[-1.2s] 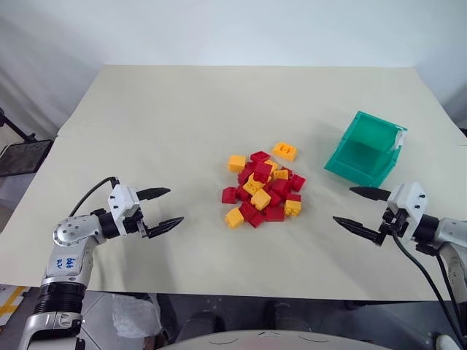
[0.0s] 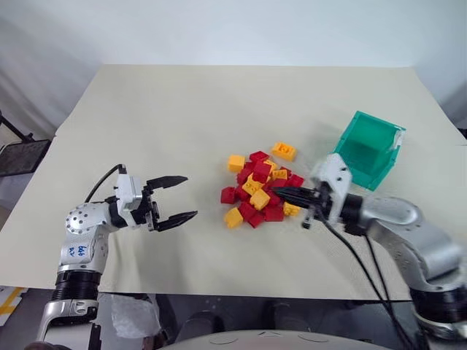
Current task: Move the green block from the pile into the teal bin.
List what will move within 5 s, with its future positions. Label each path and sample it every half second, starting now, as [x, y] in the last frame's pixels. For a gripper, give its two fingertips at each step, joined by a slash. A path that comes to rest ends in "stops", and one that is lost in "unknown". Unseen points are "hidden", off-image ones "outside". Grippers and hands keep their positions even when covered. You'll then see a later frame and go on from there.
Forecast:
left gripper: [188, 179]/[198, 212] [190, 180]/[202, 214] [192, 177]/[204, 211] [191, 176]/[204, 209] [190, 174]/[202, 208] [182, 182]/[192, 215] [171, 190]/[180, 223] [175, 185]/[184, 218] [186, 188]/[195, 222] [187, 189]/[198, 224] [189, 188]/[200, 223]
right gripper: [272, 188]/[273, 191] [246, 185]/[247, 187] [263, 162]/[263, 164] [261, 157]/[261, 160] [254, 156]/[255, 158] [298, 166]/[295, 177] [348, 183]/[339, 208] [316, 163]/[310, 195] [259, 162]/[259, 192] [245, 167]/[246, 191] [251, 163]/[250, 183]

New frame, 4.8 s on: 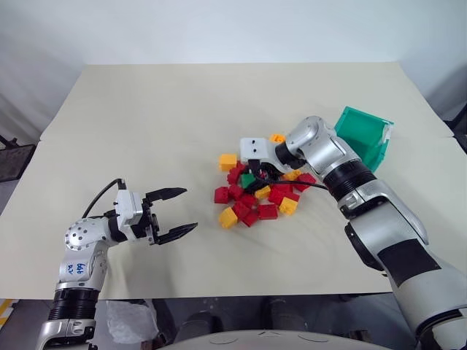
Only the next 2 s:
green block: [248, 180] [260, 166] [350, 129] [363, 139] [356, 147]
left gripper: [187, 190]/[198, 224] [193, 187]/[204, 222] [233, 169]/[242, 207] [247, 144]/[263, 177] [239, 136]/[257, 169]
right gripper: [244, 170]/[245, 190] [260, 154]/[257, 172] [354, 120]/[336, 135] [376, 124]/[354, 138] [379, 121]/[350, 141]

